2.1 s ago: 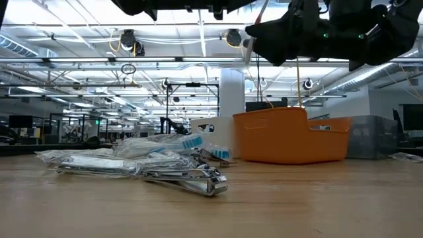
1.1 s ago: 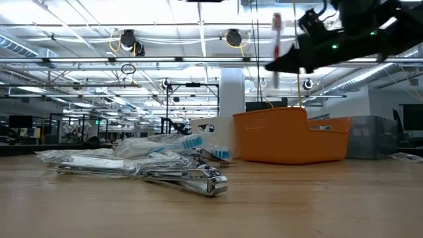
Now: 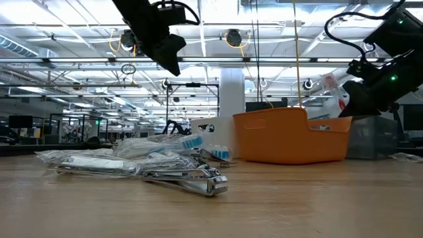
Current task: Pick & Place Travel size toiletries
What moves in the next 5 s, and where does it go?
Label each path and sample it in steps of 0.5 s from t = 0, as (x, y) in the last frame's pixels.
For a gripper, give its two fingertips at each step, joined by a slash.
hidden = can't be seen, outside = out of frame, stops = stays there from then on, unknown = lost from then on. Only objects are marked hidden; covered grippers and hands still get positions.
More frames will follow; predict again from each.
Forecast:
wrapped red toothbrush: (339, 101) hidden hidden hidden hidden (350, 131) (355, 135) hidden hidden hidden hidden
robot's left gripper: (171, 70)/(179, 75) (170, 70)/(179, 76) (170, 70)/(180, 75) (172, 71)/(181, 75) (172, 71)/(181, 75) (171, 71)/(180, 76) (171, 71)/(180, 76) (172, 72)/(180, 77) (178, 83)/(182, 80) (177, 142)/(168, 146) (195, 143)/(185, 149)
robot's right gripper: (339, 120)/(340, 120) (333, 117)/(341, 118) (311, 102)/(318, 103) (304, 123)/(310, 121) (302, 116)/(302, 116) (328, 110)/(328, 110) (346, 109)/(346, 109) (334, 106)/(342, 107) (309, 48)/(311, 56) (306, 51)/(306, 59) (305, 54)/(305, 62)

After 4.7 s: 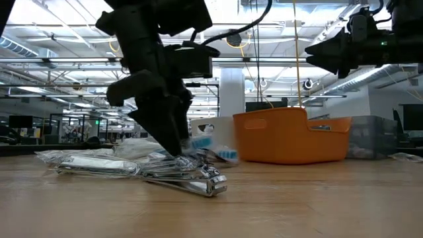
wrapped white toothbrush with blue bristles: (168, 146) (171, 145) (168, 142) (165, 139) (204, 94) (253, 39) (271, 33) (277, 33) (281, 47) (306, 76) (331, 99)
robot's left gripper: (188, 148)/(180, 153) (204, 136)/(194, 142) (215, 148)/(205, 155) (209, 147)/(208, 148) (240, 12)/(239, 11) outside outside outside (275, 19)/(282, 10) (204, 36)/(215, 37) (186, 59)/(197, 63)
robot's right gripper: (306, 52)/(306, 60) (305, 55)/(305, 63) (304, 56)/(305, 64) (304, 56)/(304, 64) (302, 64)/(302, 70) (297, 41)/(293, 50) (274, 41)/(270, 51) (270, 32)/(266, 39) (268, 52)/(267, 53) (305, 82)/(307, 83) (327, 106)/(328, 107)

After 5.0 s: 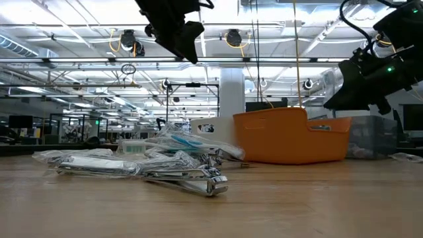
wrapped white toothbrush with blue bristles: (331, 99) (324, 120) hidden hidden hidden hidden hidden hidden hidden (378, 137) (380, 138)
translucent gray bin: (357, 137) (357, 137) (357, 137) (357, 137) (357, 137) (357, 137) (357, 137) (357, 137) (363, 137) (378, 137) (385, 137)
robot's right gripper: (327, 106)/(328, 107) (324, 112)/(331, 118) (309, 76)/(313, 83) (303, 108)/(309, 106) (298, 121)/(306, 120) (308, 117)/(309, 117) (312, 111)/(314, 111) (302, 123)/(313, 122) (306, 124)/(309, 123) (334, 113)/(335, 113) (351, 111)/(355, 111)

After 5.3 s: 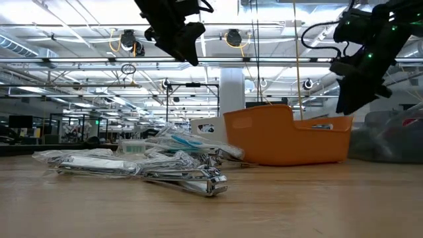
wrapped red toothbrush: (406, 124) (397, 141) (398, 149) (394, 151) (390, 152) (387, 151) (383, 151) (380, 151) (378, 151) (376, 151) hidden
wrapped white toothbrush with blue bristles: (381, 139) (383, 143) (385, 146) (383, 147) (381, 147) (379, 147) (376, 147) (373, 147) (371, 147) (369, 147) hidden
translucent gray bin: (385, 137) (385, 137) (389, 137) (388, 137) (386, 137) (383, 137) (379, 137) (373, 138) (369, 138) (366, 138) (358, 138)
robot's right gripper: (337, 112)/(343, 114) (319, 92)/(324, 99) (357, 106)/(358, 109) (353, 133)/(353, 133) (325, 130)/(325, 130) (336, 99)/(336, 99) (409, 126)/(409, 126) (370, 132)/(370, 132) outside outside (388, 133)/(388, 133)

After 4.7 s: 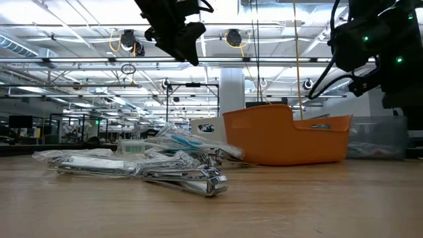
wrapped blue-handled toothbrush: (198, 143) (198, 143) (198, 143) (198, 143) (198, 143) (198, 144) (198, 144) (196, 141) (223, 58) (235, 43) (243, 32)
translucent gray bin: (364, 138) (354, 138) (344, 138) stops
robot's left gripper: (186, 62)/(197, 65) (186, 62)/(197, 65) (185, 62)/(197, 65) (168, 91)/(174, 91) (199, 117)/(194, 125) (203, 134)/(195, 145) (201, 139)/(198, 142) (194, 138)/(194, 138) (218, 57)/(218, 57) (238, 33)/(238, 33) (240, 29)/(240, 29)
robot's right gripper: (419, 123)/(419, 123) (362, 123)/(362, 123) (342, 95)/(342, 95) (303, 46)/(303, 46) (299, 45)/(299, 45) (299, 49)/(299, 49) (299, 49)/(299, 49) (299, 49)/(299, 49) (288, 43)/(288, 43) (279, 23)/(276, 27) (272, 7)/(268, 14)

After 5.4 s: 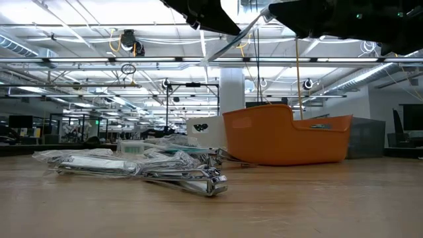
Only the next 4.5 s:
wrapped blue-handled toothbrush: (240, 35) (258, 48) hidden hidden hidden (277, 11) (323, 57) (346, 79) (326, 96) hidden
robot's left gripper: (239, 32)/(239, 32) (220, 16)/(224, 16) (181, 45)/(187, 47) (179, 50)/(185, 52) stops
robot's right gripper: (270, 10)/(270, 11) (278, 27)/(278, 27) (331, 43)/(333, 43) (333, 28)/(334, 28) outside outside (328, 37)/(328, 38) (334, 55)/(335, 54) (331, 64)/(332, 62) (326, 64)/(328, 60)

